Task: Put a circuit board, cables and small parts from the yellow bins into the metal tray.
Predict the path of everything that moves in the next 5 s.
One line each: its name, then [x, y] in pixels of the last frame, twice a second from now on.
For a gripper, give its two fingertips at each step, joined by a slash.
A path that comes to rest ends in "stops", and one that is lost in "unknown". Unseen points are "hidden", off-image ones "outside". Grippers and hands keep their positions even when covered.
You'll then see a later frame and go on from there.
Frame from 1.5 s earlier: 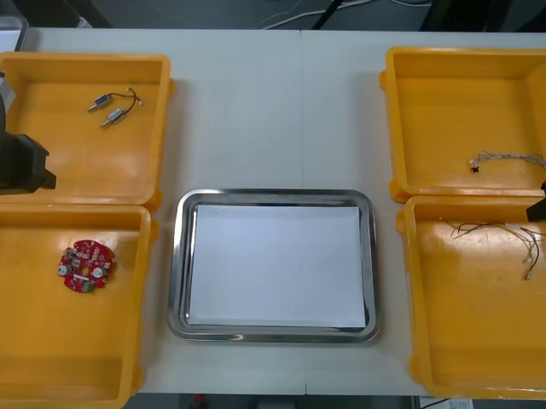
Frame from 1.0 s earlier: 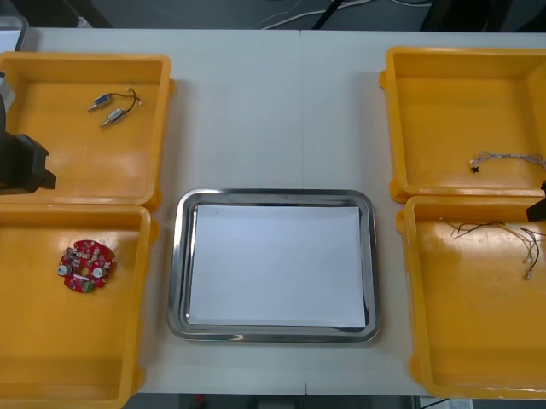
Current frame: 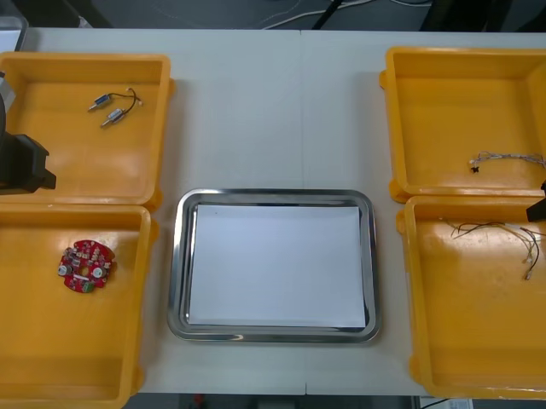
left gripper: [56, 176]/[55, 188] [56, 176]/[55, 188] [56, 176]/[55, 188] [56, 176]/[55, 188] [56, 199]/[53, 210] [33, 226]/[29, 239] [37, 243]/[34, 255] [45, 246]/[43, 258] [64, 255]/[60, 266] [82, 267]/[78, 277] [90, 277]/[86, 287]
right gripper: [529, 222]/[526, 210] [529, 222]/[526, 210] [529, 222]/[526, 210] [529, 222]/[526, 210] [529, 222]/[526, 210] outside outside outside outside outside [532, 260]/[527, 254]

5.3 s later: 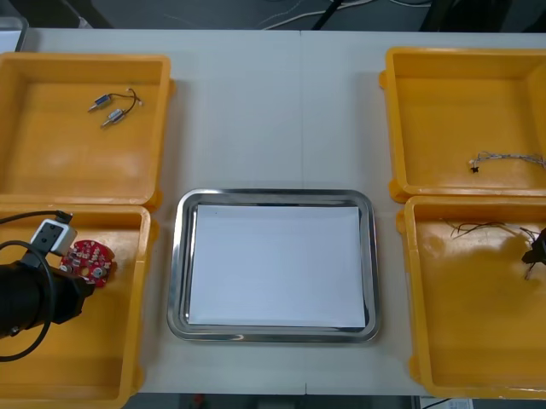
red circuit board: [86, 266] [86, 266] [86, 266] [87, 266] [87, 265] [64, 255] [35, 242] [18, 226] [58, 211] [125, 228] [172, 238]
red, black and yellow wire harness: [502, 237] [502, 237] [502, 237] [502, 237] [503, 238] [504, 238] [503, 244] [501, 256] [500, 282] [496, 292] [494, 292]
left gripper: [95, 285]/[90, 294] [85, 286]/[100, 300] [84, 282]/[103, 297] [87, 280]/[103, 291] [91, 281]/[101, 289] [68, 271]/[77, 279] [39, 259]/[48, 266] [22, 243]/[32, 250] [63, 227]/[74, 234] [133, 243]/[145, 250] [186, 251]/[198, 256]
right gripper: [527, 264]/[522, 258] [540, 284]/[514, 265] [543, 289]/[512, 268] [539, 287]/[516, 271] [533, 282]/[524, 275] [543, 281]/[538, 275] [538, 286]/[533, 280] [532, 299]/[527, 291] [536, 326]/[532, 316] [535, 336]/[532, 325] [521, 331]/[517, 320]

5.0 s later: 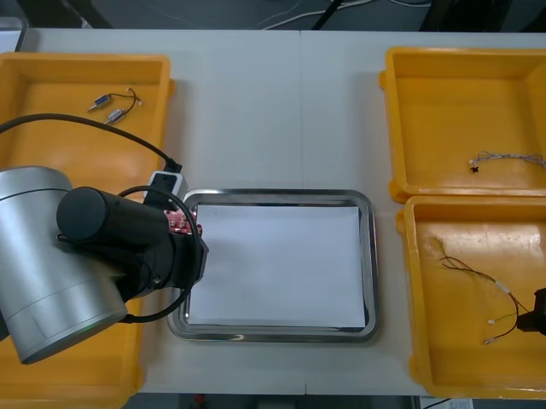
red circuit board: [172, 238] [200, 241] [207, 251] [215, 260] [220, 269] [222, 275] stops
red, black and yellow wire harness: [494, 292] [494, 292] [494, 292] [494, 292] [494, 292] [494, 292] [494, 292] [495, 292] [501, 289] [515, 284] [529, 279]
left gripper: [186, 251]/[198, 256] [212, 254]/[224, 259] [220, 264]/[231, 269] [227, 274]/[238, 279] [231, 282]/[243, 287] [233, 288]/[244, 293] [231, 289]/[245, 295] [224, 286]/[250, 297] [211, 273]/[242, 286] [189, 242]/[217, 257] [167, 212]/[191, 228]
right gripper: [521, 331]/[517, 320] [514, 287]/[512, 274] [517, 282]/[514, 270] [520, 277]/[515, 266] [511, 279]/[505, 269] [499, 290]/[490, 278] [508, 307]/[488, 290] [503, 297]/[492, 286] [508, 289]/[501, 282] [525, 284]/[519, 276] [543, 279]/[537, 271]

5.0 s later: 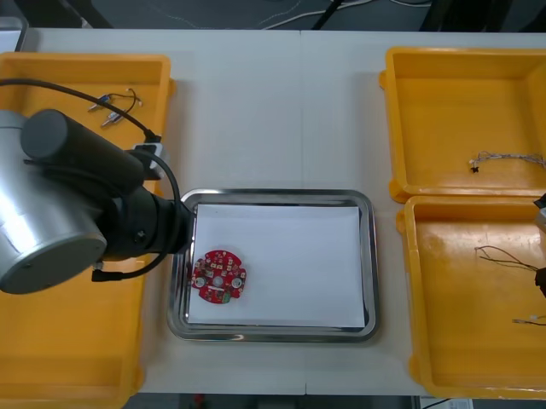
red, black and yellow wire harness: [529, 279] [543, 253] [517, 259] [488, 266] [447, 274] [396, 276] [356, 287] [315, 298] [303, 299] stops
left gripper: [167, 212]/[191, 228] [111, 171]/[115, 192] [79, 166]/[79, 181] [52, 157]/[50, 168] [48, 132]/[46, 144] [66, 114]/[64, 124] [91, 111]/[88, 121] [116, 108]/[112, 117] [119, 108]/[118, 119] [112, 110]/[123, 124] [110, 109]/[126, 125]
right gripper: [543, 279]/[537, 271] outside outside [498, 273]/[493, 265] [456, 279]/[452, 271] [402, 277]/[401, 268] [361, 288]/[361, 279] [320, 299]/[320, 291] [307, 299]/[307, 292] [306, 305]/[307, 285] [311, 302]/[312, 275]

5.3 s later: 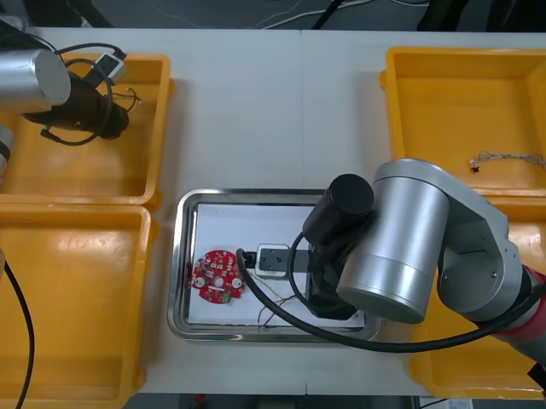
small silver solenoid with wire: [118, 113] [118, 113] [119, 112] [119, 116] [98, 127] [56, 145] [38, 153] [70, 158] [112, 172] [150, 189] [180, 203]
left gripper: [109, 108]/[126, 124] [111, 108]/[129, 122] [115, 112]/[125, 119] [116, 116]/[125, 123] [94, 126]/[102, 133] [52, 143]/[60, 150] [34, 150]/[42, 158] [68, 155]/[77, 163] [111, 171]/[121, 178] [148, 188]/[159, 194] [178, 203]/[189, 208]
right gripper: [314, 299]/[316, 268] [324, 278]/[331, 252] [363, 240]/[363, 228] [429, 222]/[425, 210] [492, 209]/[490, 197] [536, 201]/[533, 188] [537, 174]/[533, 164] [516, 148]/[514, 138] [509, 146]/[500, 134] [505, 155]/[484, 141] [499, 162]/[475, 148]

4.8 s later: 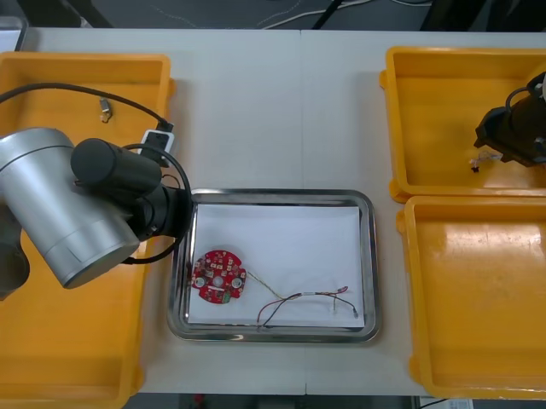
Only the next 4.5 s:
small silver solenoid with wire: [172, 199] [192, 209] [211, 220] [217, 227] stops
grey twisted cable bundle: [508, 159] [508, 157] [507, 155] [500, 143] [485, 134] [461, 137] stops
left gripper: [171, 199]/[182, 204] [189, 209]/[200, 214] [208, 220]/[219, 225] [214, 227]/[225, 231] [211, 229]/[225, 233] [207, 227]/[229, 234] [205, 226]/[231, 234] [202, 224]/[234, 233] [199, 214]/[229, 225] [196, 205]/[225, 216]
right gripper: [503, 161]/[475, 145] [494, 163]/[475, 151] [484, 164]/[474, 158] [479, 156]/[472, 151] [465, 150]/[457, 145] [448, 153]/[435, 147] [464, 145]/[443, 134] [479, 136]/[450, 121] [472, 139]/[446, 122] [465, 143]/[442, 123]

